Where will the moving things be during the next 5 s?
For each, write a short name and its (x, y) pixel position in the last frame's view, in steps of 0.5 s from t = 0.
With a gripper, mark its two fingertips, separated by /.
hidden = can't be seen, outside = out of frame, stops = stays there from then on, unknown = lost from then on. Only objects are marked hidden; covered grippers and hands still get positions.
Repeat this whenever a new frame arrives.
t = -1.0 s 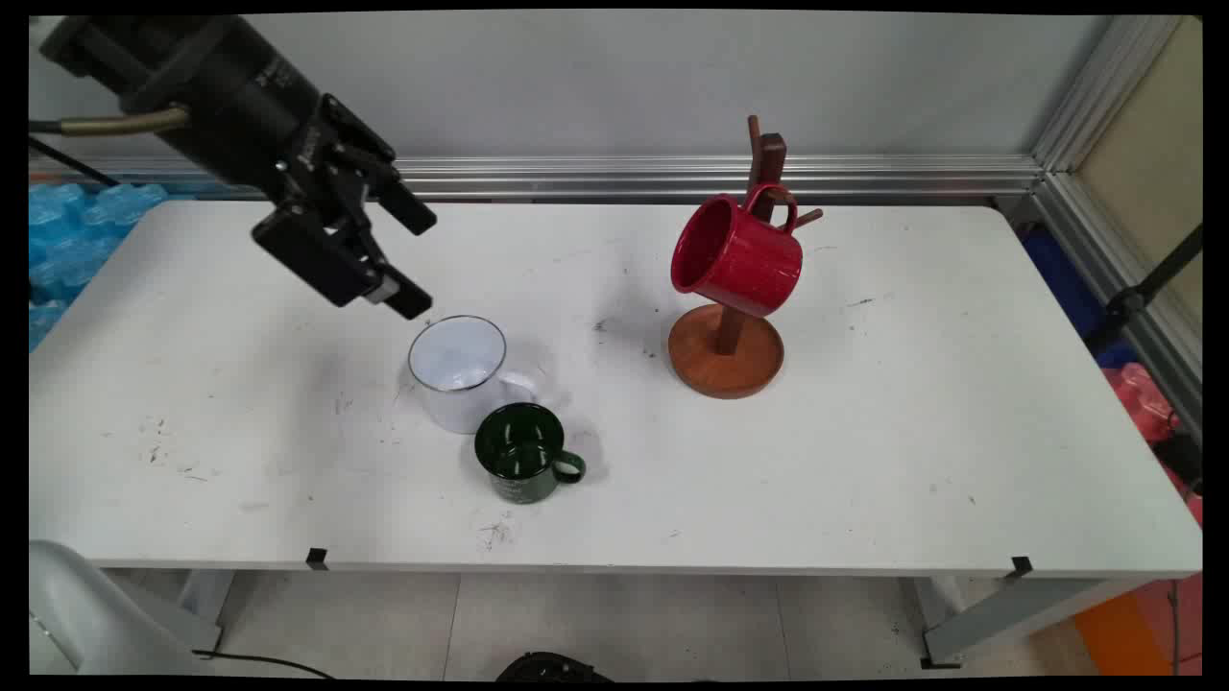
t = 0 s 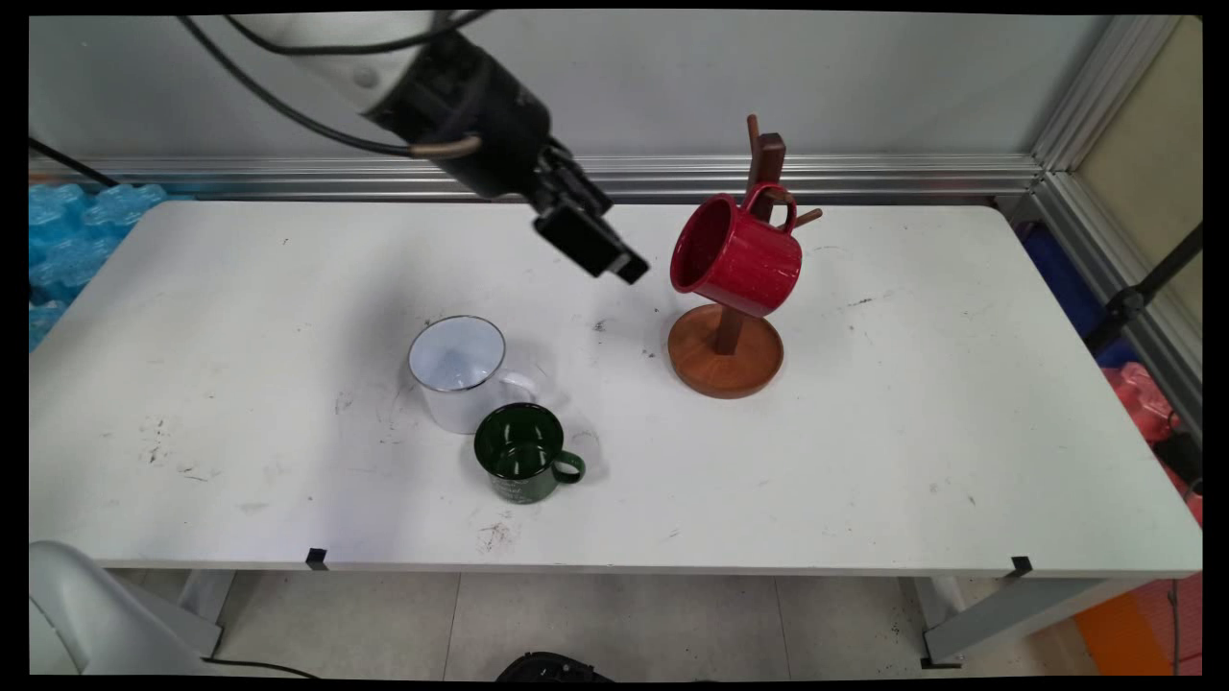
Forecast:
red mug: (737, 251) (737, 251) (737, 251) (737, 251) (738, 251) (746, 250) (754, 248) (771, 249) (795, 256) (776, 258) (722, 249)
robot gripper: (639, 274)/(607, 207) (694, 283)/(661, 226) (737, 296)/(703, 244) (751, 288)/(727, 255) (763, 282)/(748, 265) (767, 279)/(756, 267) (771, 277)/(764, 268) (787, 279)/(781, 271) (814, 288)/(808, 279) (796, 294)/(790, 283) (738, 285)/(732, 273)

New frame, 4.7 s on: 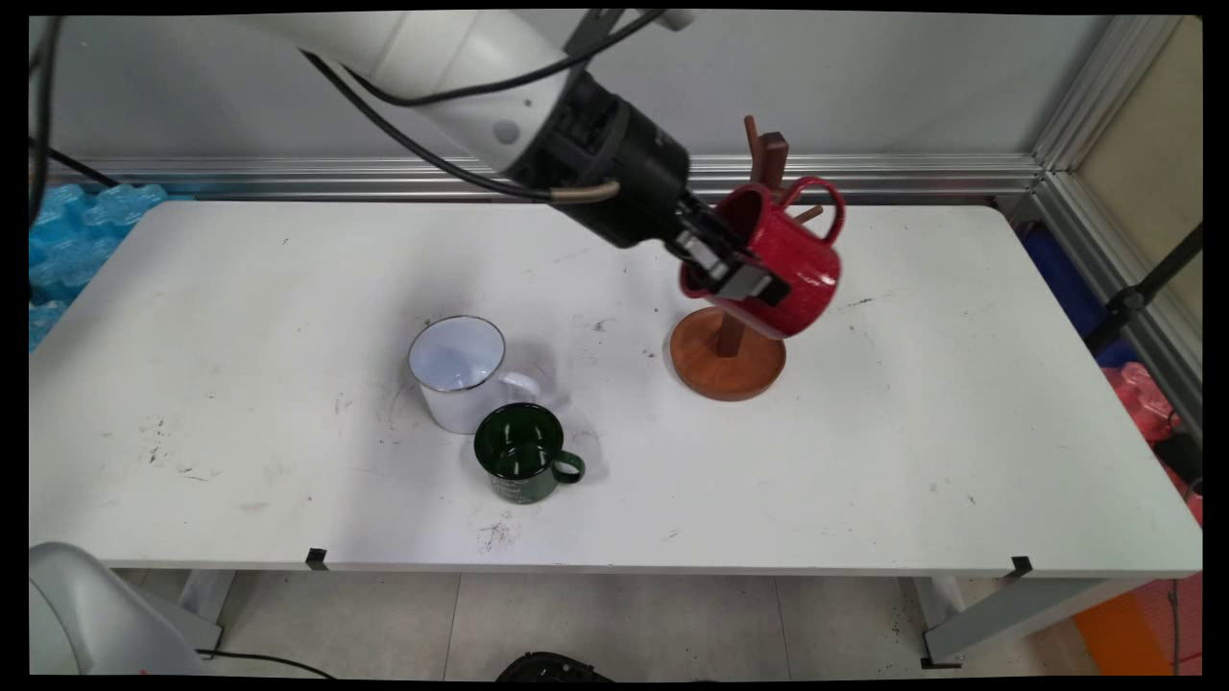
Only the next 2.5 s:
red mug: (764, 259) (684, 240) (605, 221) (530, 205) (522, 229) (513, 253)
robot gripper: (783, 296)/(778, 284) (698, 276)/(693, 264) (613, 256)/(608, 244) (533, 239)/(527, 226) (521, 262)/(518, 249) (509, 284)/(508, 273)

